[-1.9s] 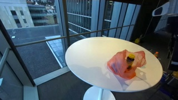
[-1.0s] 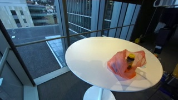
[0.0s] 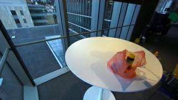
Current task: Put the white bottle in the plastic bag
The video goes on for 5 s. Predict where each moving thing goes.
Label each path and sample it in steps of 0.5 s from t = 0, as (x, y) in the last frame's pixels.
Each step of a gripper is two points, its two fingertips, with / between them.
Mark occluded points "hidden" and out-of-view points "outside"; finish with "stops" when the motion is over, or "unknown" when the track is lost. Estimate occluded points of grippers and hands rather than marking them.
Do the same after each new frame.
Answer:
white bottle: hidden hidden hidden hidden hidden hidden hidden hidden (137, 53) (135, 49) (133, 45)
gripper: (156, 42)/(144, 43) (156, 47)/(144, 47) (157, 48)/(145, 48) (156, 49)/(144, 49) (150, 55)/(139, 55) (146, 59)/(135, 60) (143, 60)/(133, 62) (140, 59)/(134, 59) (139, 53)/(133, 54) (136, 47)/(131, 47) (134, 42)/(128, 42)

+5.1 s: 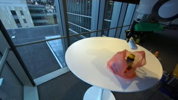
white bottle: (133, 44) (131, 48) (128, 54) (127, 58) (128, 61) (127, 63) (126, 68) stops
pink plastic bag: (126, 64) (126, 64) (127, 65) (127, 65) (127, 65) (127, 65) (128, 67) stops
gripper: (134, 42)/(128, 42) (132, 45)/(125, 45) (129, 50)/(123, 51) (127, 54)/(121, 55) (127, 57)/(121, 58) (129, 58)/(122, 60) (132, 57)/(121, 60) (131, 58)/(120, 61) (134, 59)/(123, 63) (136, 60)/(125, 64) (136, 60)/(124, 63)

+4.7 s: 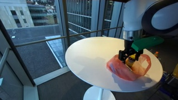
gripper: (136, 60)/(125, 64) (134, 60)/(122, 63) (129, 60)/(117, 63) (127, 61)/(115, 64) (129, 64)/(116, 67) (129, 66)/(117, 69) (125, 68)/(120, 69) (123, 68)/(123, 68) (123, 61)/(122, 61) (123, 56)/(123, 56) (126, 55)/(122, 55)

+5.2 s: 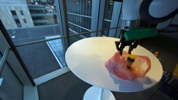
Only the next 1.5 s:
gripper: (129, 54)/(122, 55) (140, 48)/(127, 50) (150, 44)/(138, 47) (165, 39)/(155, 43)

